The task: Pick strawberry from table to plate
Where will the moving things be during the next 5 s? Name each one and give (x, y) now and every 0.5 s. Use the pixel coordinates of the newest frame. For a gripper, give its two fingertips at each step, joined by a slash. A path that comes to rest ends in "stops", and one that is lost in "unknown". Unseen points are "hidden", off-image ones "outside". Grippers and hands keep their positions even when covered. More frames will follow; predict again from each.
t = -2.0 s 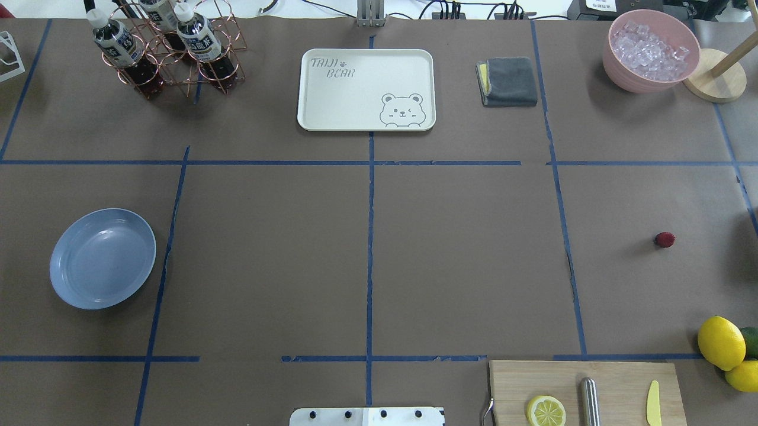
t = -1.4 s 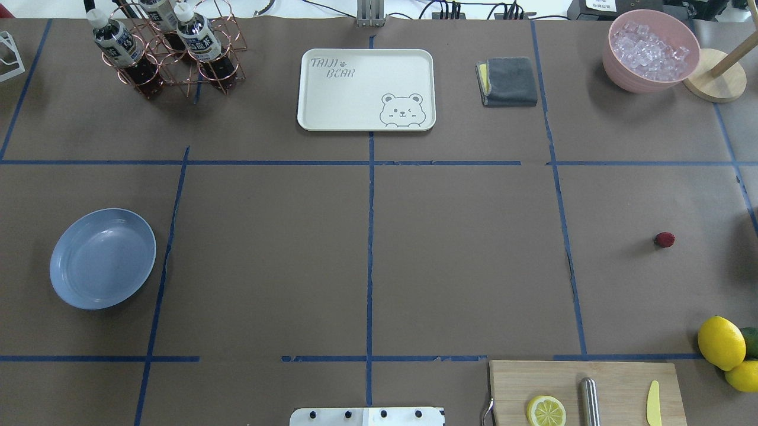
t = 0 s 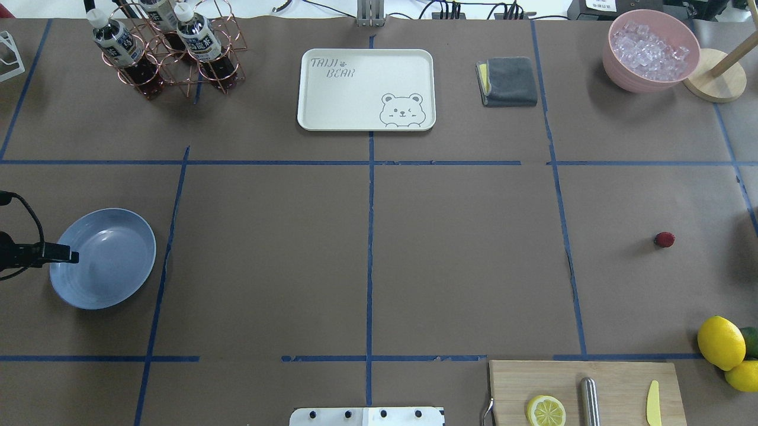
blue plate: (103, 258) (103, 258) (108, 266) (132, 236) (226, 193) (332, 198) (366, 228) (374, 243) stops
robot's left gripper: (42, 262)/(77, 258) (54, 263)/(73, 261) (61, 265)/(64, 264) (64, 250)/(67, 250) (170, 183)/(173, 182) (289, 213)/(291, 212) (327, 252)/(330, 251) (315, 251)/(332, 242) (265, 214)/(308, 197) (206, 167)/(254, 156) (141, 134)/(194, 135)
robot's right gripper: outside outside outside outside outside outside outside (755, 139)/outside (730, 147)/outside (685, 179)/(727, 179) (664, 213)/(706, 211)

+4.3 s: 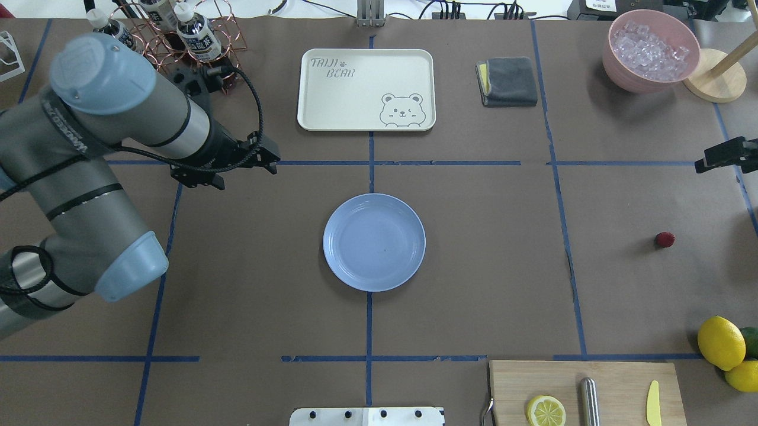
red strawberry: (664, 239) (664, 239) (664, 239) (664, 239) (664, 239) (664, 239) hidden hidden hidden hidden (413, 214)
robot's left gripper: (226, 184)/(273, 170) (160, 143)/(213, 141) (114, 121)/(169, 126) (109, 119)/(164, 124) (105, 120)/(160, 125) (104, 120)/(160, 125) (103, 119)/(159, 124) (100, 117)/(156, 122) (68, 100)/(125, 108) outside/(44, 96) outside
robot's right gripper: (699, 168)/(741, 168) (671, 203)/(713, 202) (651, 226)/(692, 224) (651, 232)/(688, 231) (645, 235)/(676, 233) (648, 239)/(675, 237) (651, 241)/(676, 240) (657, 241)/(671, 240) (616, 213)/(631, 212) (494, 191)/(511, 191) (411, 215)/(427, 215)

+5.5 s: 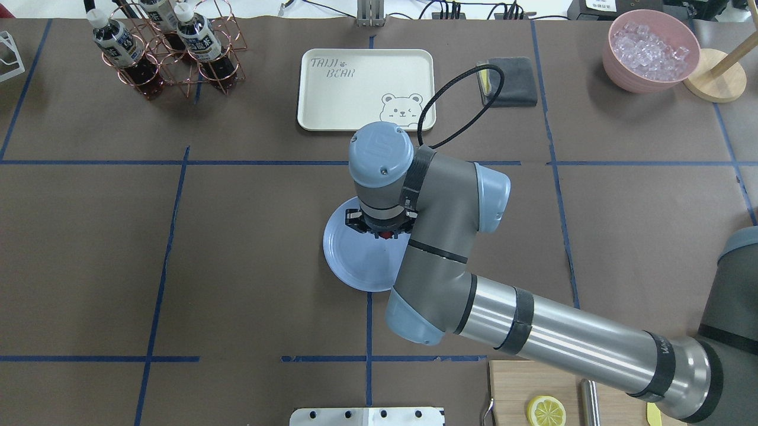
robot's right gripper: (379, 234)/(395, 234) (372, 240)/(388, 240) (365, 244)/(380, 243) (352, 241)/(389, 241) (369, 203)/(419, 206) (503, 143)/(558, 141) (687, 133)/(737, 123) outside outside outside outside

